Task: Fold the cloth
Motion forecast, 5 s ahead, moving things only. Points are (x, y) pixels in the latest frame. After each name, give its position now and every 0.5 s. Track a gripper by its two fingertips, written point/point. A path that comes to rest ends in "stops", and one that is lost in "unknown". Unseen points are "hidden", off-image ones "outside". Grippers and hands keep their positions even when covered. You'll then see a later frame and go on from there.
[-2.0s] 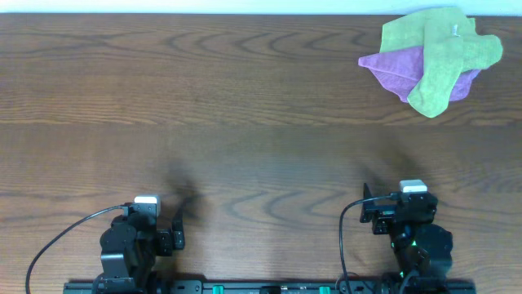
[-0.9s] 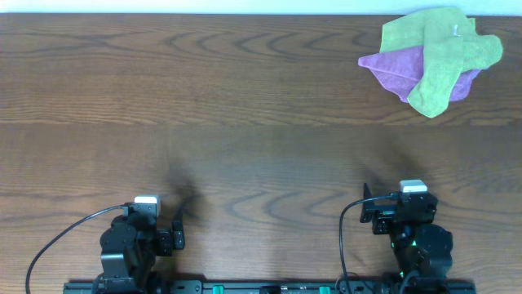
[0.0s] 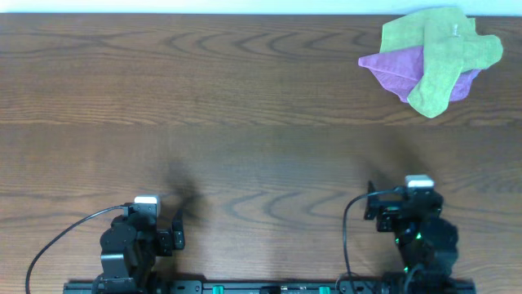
green cloth: (450, 63) (450, 63) (450, 63) (450, 63) (450, 63) (450, 63) (450, 62) (436, 60) (376, 87) (311, 132) (282, 149)
robot's right gripper: (371, 182)/(416, 181) (416, 129)/(467, 139) (453, 70)/(500, 87) (433, 73)/(472, 88) (422, 72)/(457, 86) (421, 72)/(453, 85) (433, 79)/(434, 79) (447, 53)/(447, 53) (378, 76)/(378, 76) (308, 127)/(308, 127) (261, 170)/(261, 170)

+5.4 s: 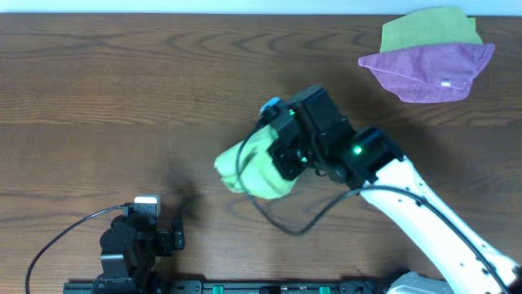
green cloth: (259, 163) (293, 143) (313, 131) (314, 132) (318, 133) (321, 134) (327, 155) (329, 160) stops
robot's left gripper: (141, 208)/(180, 211) (141, 208)/(180, 211) (141, 208)/(180, 211) (141, 208)/(180, 211) (141, 208)/(180, 211) (150, 206)/(189, 211) (157, 206)/(194, 212) (162, 206)/(198, 212) (169, 205)/(202, 205) (174, 181)/(206, 176) (217, 174)/(240, 163)
robot's right gripper: (271, 150)/(271, 150) (332, 116)/(372, 113) (343, 147)/(373, 151) (352, 153)/(376, 160) (355, 153)/(358, 154) (357, 143)/(357, 143) (358, 176)/(386, 187) (365, 181)/(395, 195) (373, 184)/(394, 206) (369, 193)/(374, 200) (372, 193)/(372, 193)

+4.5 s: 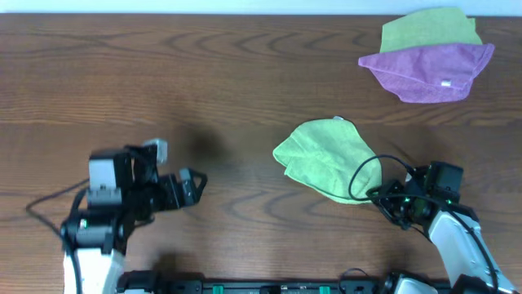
green cloth: (329, 160) (329, 160) (329, 160) (329, 160) (329, 160) (329, 160) (330, 159) (331, 152) (317, 117) (309, 96) (296, 67)
robot's left gripper: (174, 181)/(206, 176) (217, 174)/(240, 163) (264, 172)/(286, 165) (278, 181)/(300, 174) (281, 177)/(301, 170) (286, 176)/(306, 171) (296, 172)/(306, 168) (305, 157)/(305, 157) (283, 82)/(284, 82) (266, 60)/(267, 60) (250, 33)/(250, 32)
robot's right gripper: (369, 193)/(374, 200) (372, 193)/(372, 193) (369, 192)/(369, 192) (368, 192)/(368, 192) (368, 192)/(368, 192) (368, 192)/(368, 192) (367, 191)/(367, 191) (364, 185)/(364, 185) (375, 127)/(375, 127) (369, 100)/(369, 100) (353, 44)/(353, 44)

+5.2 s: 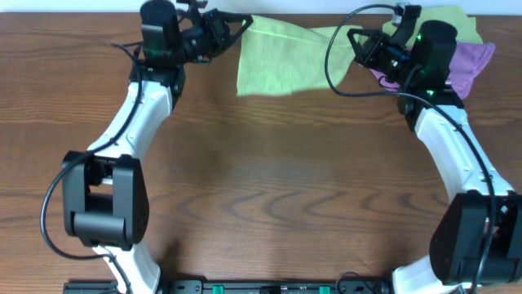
green cloth: (292, 57) (290, 67) (285, 91) (283, 117) (292, 148) (293, 149) (293, 149) (293, 149) (293, 149) (290, 150) (284, 153)
robot's left gripper: (248, 17)/(248, 17) (239, 62)/(239, 62) (232, 116)/(232, 116) (229, 149)/(229, 149) (231, 191)/(231, 190) (230, 207)/(238, 204) (256, 199)/(270, 195) (262, 200)/(274, 197) (263, 190)/(272, 188) (260, 188)/(260, 188) (249, 193)/(250, 193)
robot's right gripper: (350, 30)/(350, 30) (338, 72)/(338, 72) (328, 122)/(328, 122) (327, 155)/(327, 155) (330, 189)/(330, 189) (331, 186)/(331, 186) (332, 180)/(332, 180) (331, 180)/(331, 180) (329, 180)/(329, 180) (329, 181)/(329, 181) (330, 194)/(330, 194)

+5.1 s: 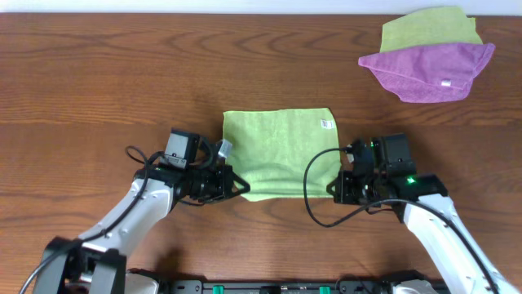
green cloth: (282, 154) (282, 141) (280, 132) (278, 129) stops
robot's left gripper: (249, 187)/(249, 187) (246, 157)/(246, 157) (244, 137)/(244, 137) (245, 118)/(245, 118) (240, 119)/(241, 119) (223, 115)/(235, 107) (216, 106)/(230, 96) (217, 113)/(232, 102) stops
robot's right gripper: (329, 189)/(329, 189) (329, 154)/(329, 154) (324, 132)/(324, 132) (322, 123)/(322, 123) (316, 121)/(316, 121) (314, 119)/(328, 119) (317, 118)/(332, 118) (303, 129)/(318, 130) (260, 133)/(275, 134) (251, 131)/(262, 135) (246, 133)/(257, 137)

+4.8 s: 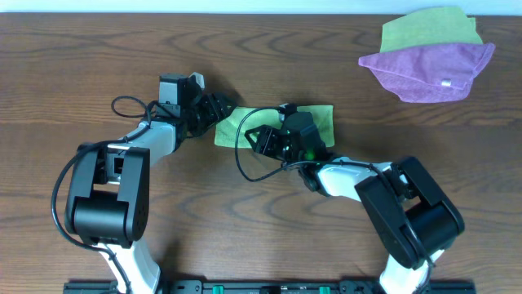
robot's left gripper: (220, 113)/(236, 103) (220, 114)/(236, 103) (221, 114)/(237, 103) (221, 114)/(237, 103) (210, 108)/(223, 97) (204, 104)/(216, 93) (204, 105)/(216, 93) (204, 105)/(216, 93) (191, 103)/(202, 91) (180, 97)/(191, 85) (181, 97)/(192, 84)
robot's right gripper: (246, 134)/(257, 138) (245, 132)/(255, 136) (239, 117)/(248, 122) (231, 114)/(240, 118) (232, 113)/(240, 117) (236, 112)/(243, 114) (235, 109)/(242, 111) (225, 108)/(229, 110) (206, 127)/(212, 128) (205, 140)/(211, 142) (234, 146)/(249, 143)

